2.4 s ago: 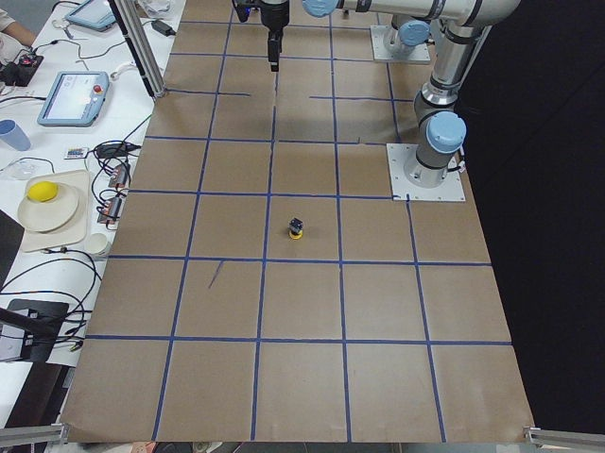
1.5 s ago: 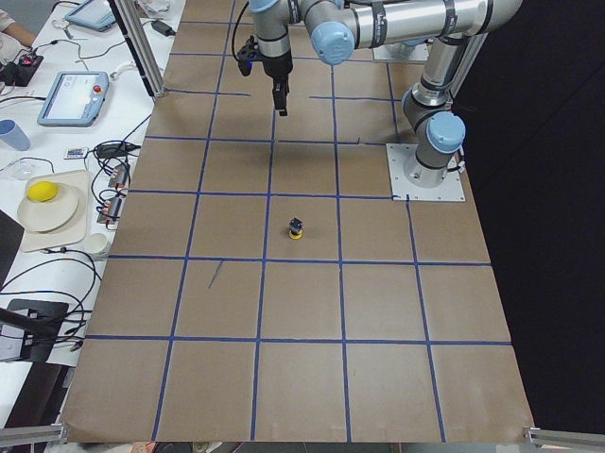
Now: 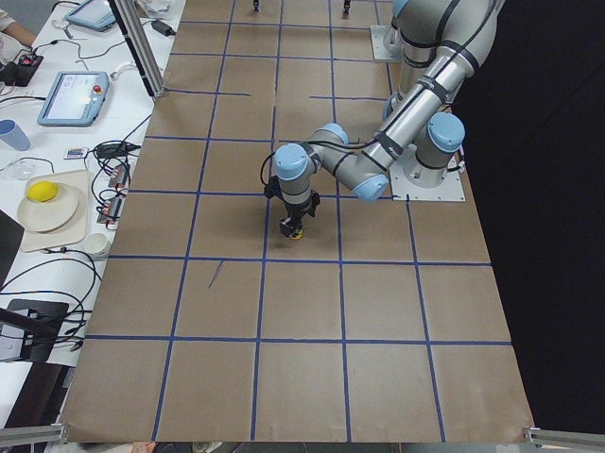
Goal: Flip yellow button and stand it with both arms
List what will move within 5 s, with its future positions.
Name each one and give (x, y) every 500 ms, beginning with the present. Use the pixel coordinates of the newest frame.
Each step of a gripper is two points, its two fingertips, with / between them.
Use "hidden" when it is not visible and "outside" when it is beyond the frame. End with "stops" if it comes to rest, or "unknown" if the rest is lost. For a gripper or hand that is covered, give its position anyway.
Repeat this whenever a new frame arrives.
yellow and black button: (296, 228) (296, 228) (294, 225) (292, 220) (287, 190) (276, 112) (267, 42) hidden hidden hidden hidden
robot's left gripper: (296, 237)/(314, 218) (294, 236)/(310, 221) (292, 234)/(306, 221) (295, 231)/(302, 224) (285, 199)/(292, 192) (262, 115)/(268, 108) (268, 41)/(272, 32) outside outside outside outside

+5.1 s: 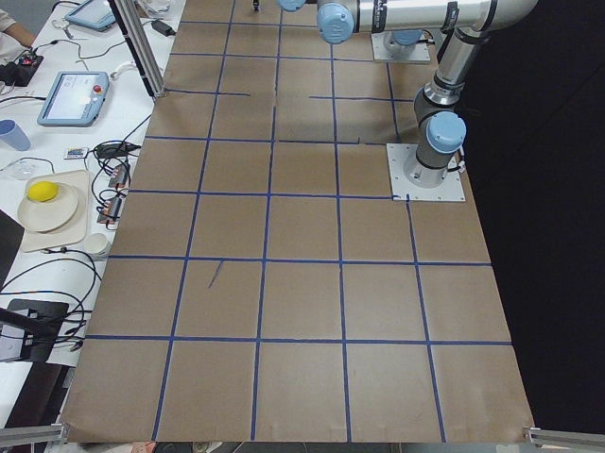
robot's left gripper: outside outside outside outside outside outside (263, 20)/outside (262, 64)/(263, 40) (277, 70)/(281, 51) (286, 69)/(290, 50) (284, 71)/(288, 52)
robot's right gripper: outside outside outside outside outside outside outside outside outside outside (288, 2)/outside

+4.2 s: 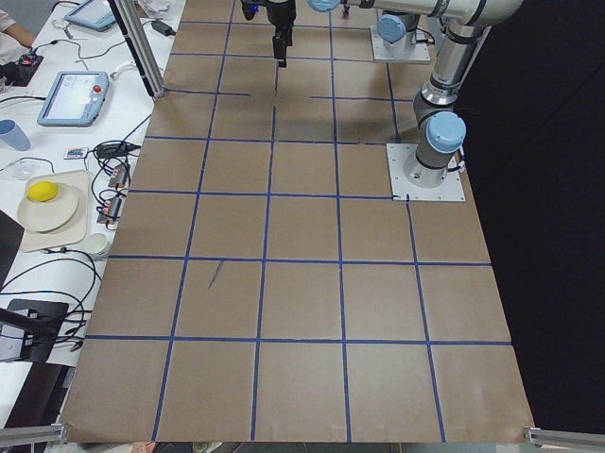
robot's right gripper: outside outside (289, 6)/(288, 0) (291, 9)/(291, 4) (292, 11)/(292, 6) (293, 14)/(293, 9) (294, 13)/(295, 3) outside outside outside outside

